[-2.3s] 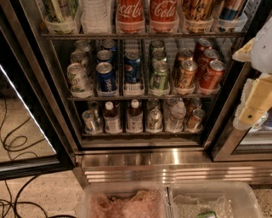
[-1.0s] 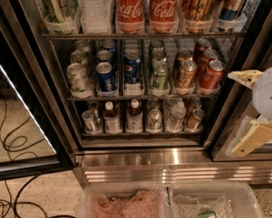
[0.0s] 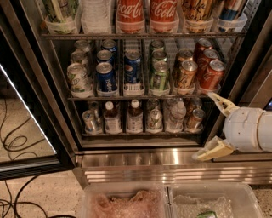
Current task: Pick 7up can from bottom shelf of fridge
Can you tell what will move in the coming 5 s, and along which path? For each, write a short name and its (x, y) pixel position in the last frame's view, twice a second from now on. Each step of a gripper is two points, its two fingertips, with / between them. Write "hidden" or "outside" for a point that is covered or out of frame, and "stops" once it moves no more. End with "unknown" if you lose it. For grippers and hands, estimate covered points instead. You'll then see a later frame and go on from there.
robot gripper: (208, 93)/(193, 158) (205, 94)/(189, 158) (205, 103)/(188, 166) (200, 121)/(183, 183) (194, 132)/(177, 192) (189, 136)/(173, 194) (184, 133)/(171, 188) (179, 129)/(170, 181) (178, 128)/(170, 177) (177, 126)/(167, 173) (177, 125)/(165, 171)

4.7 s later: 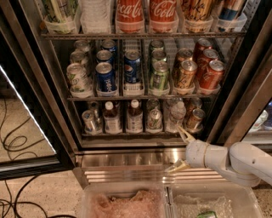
robot gripper: (177, 126)/(166, 171) (174, 125)/(163, 171) (166, 124)/(156, 170) (162, 124)/(153, 169) (161, 124)/(149, 168) (161, 124)/(145, 166) (161, 123)/(143, 165) (161, 123)/(142, 162) (162, 119)/(142, 158) (163, 114)/(144, 154) (164, 112)/(145, 151)

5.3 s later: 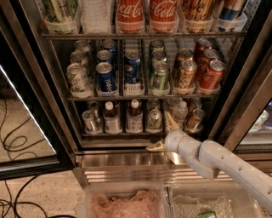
robot gripper: (165, 111)/(146, 149) (164, 109)/(147, 146) (160, 109)/(144, 148) (160, 109)/(142, 147) (160, 108)/(143, 144) (163, 108)/(142, 142) (161, 109)/(139, 144) (160, 111)/(136, 148) (161, 113)/(136, 149) (163, 116)/(136, 152) (164, 119)/(136, 153)

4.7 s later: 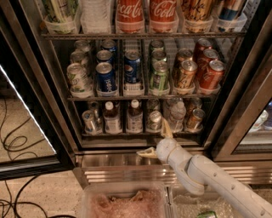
robot gripper: (164, 118)/(137, 153) (162, 116)/(134, 151) (155, 107)/(128, 142) (156, 108)/(129, 142) (159, 109)/(131, 140) (163, 110)/(133, 139) (165, 110)/(134, 138) (165, 108)/(135, 135) (165, 109)/(135, 134) (166, 110)/(136, 134) (166, 112)/(137, 134)

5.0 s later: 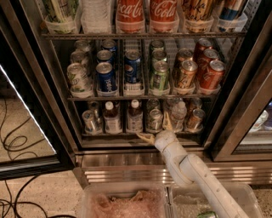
robot gripper: (166, 112)/(137, 134) (166, 112)/(137, 134) (164, 112)/(139, 132) (163, 112)/(141, 128) (161, 112)/(143, 125) (159, 113)/(144, 124) (159, 113)/(143, 124) (159, 113)/(143, 124) (159, 113)/(144, 123) (159, 112)/(143, 122) (159, 112)/(142, 121)

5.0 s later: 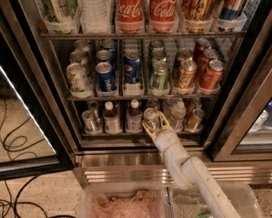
7up can: (152, 119) (153, 121) (151, 123) (150, 131) (148, 135) (146, 138) (145, 139) (146, 153) (150, 172) (152, 184) (151, 184)
robot gripper: (159, 112)/(142, 121) (161, 114)/(144, 125) (159, 117)/(142, 129) (157, 123)/(141, 138) (155, 127)/(140, 143) (152, 128)/(138, 146) (150, 129)/(137, 148) (151, 142)/(138, 162) (155, 161)/(139, 181) (159, 173)/(140, 193) (158, 172)/(140, 192)

